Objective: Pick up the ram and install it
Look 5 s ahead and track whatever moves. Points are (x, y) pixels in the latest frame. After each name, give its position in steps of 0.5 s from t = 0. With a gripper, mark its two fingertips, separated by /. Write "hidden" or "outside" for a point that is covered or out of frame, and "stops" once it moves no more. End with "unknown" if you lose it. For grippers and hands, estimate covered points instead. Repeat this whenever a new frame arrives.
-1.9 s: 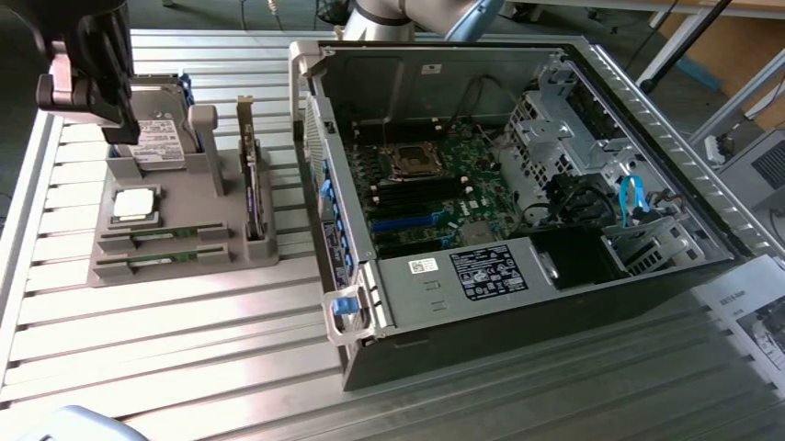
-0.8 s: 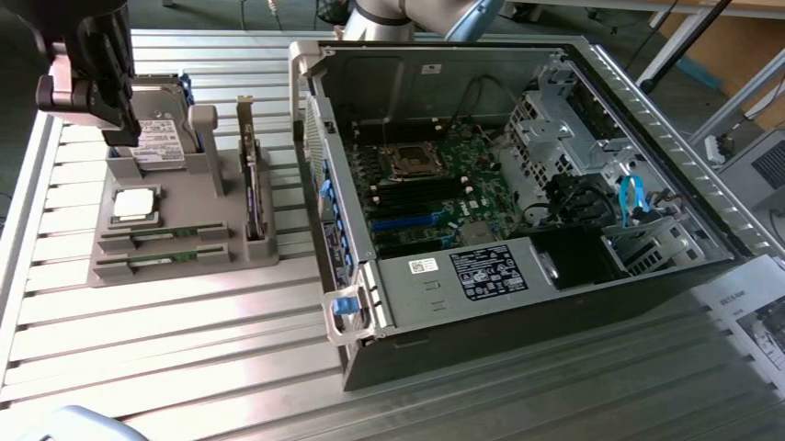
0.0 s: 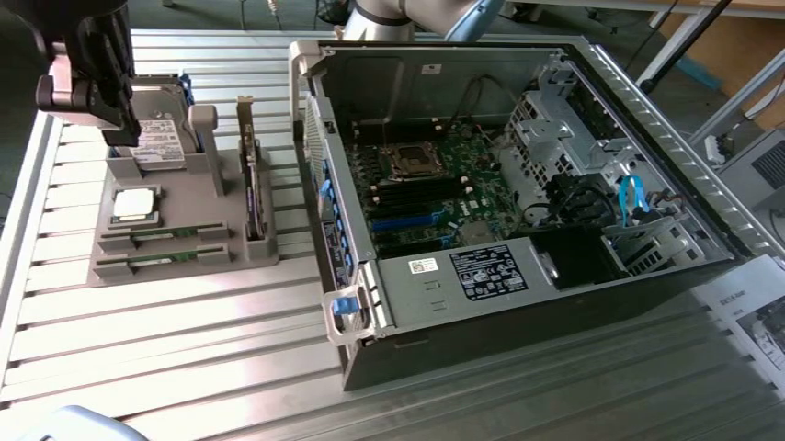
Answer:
gripper: (128, 134)/(126, 140) (128, 131)/(126, 143) (130, 135)/(127, 148) (133, 143)/(131, 155) (136, 150)/(134, 162) (139, 156)/(137, 168) (142, 163)/(139, 175) (144, 169)/(142, 181) (147, 175)/(145, 187) (149, 181)/(147, 193) (152, 187)/(150, 199)

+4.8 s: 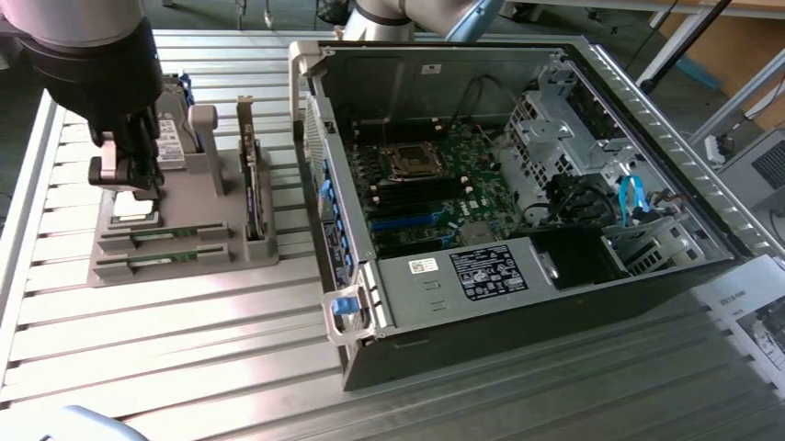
gripper: (151, 184)/(149, 196) (155, 193)/(153, 205) (158, 200)/(156, 212) (159, 205)/(158, 216) (161, 209)/(160, 220) (163, 213)/(161, 224) (164, 215)/(162, 227) (165, 219)/(164, 230) stops

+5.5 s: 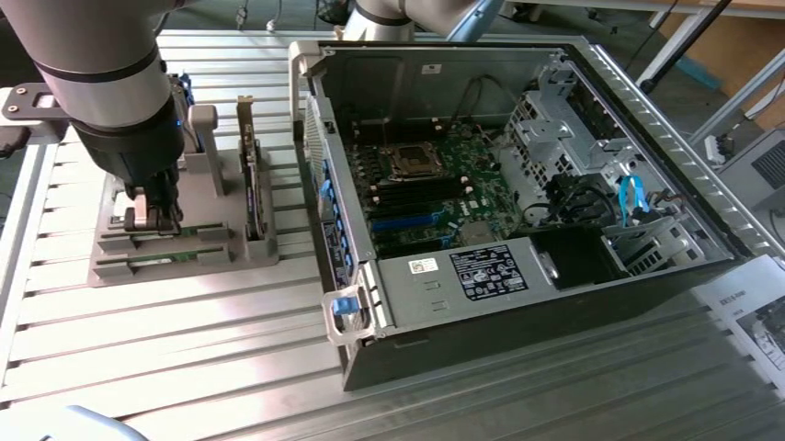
gripper: (170, 223)/(169, 234) (170, 224)/(169, 235) (170, 226)/(169, 237) (170, 228)/(169, 239) (171, 230)/(169, 241) (171, 231)/(170, 242) (172, 233)/(171, 244) (174, 235)/(173, 246) stops

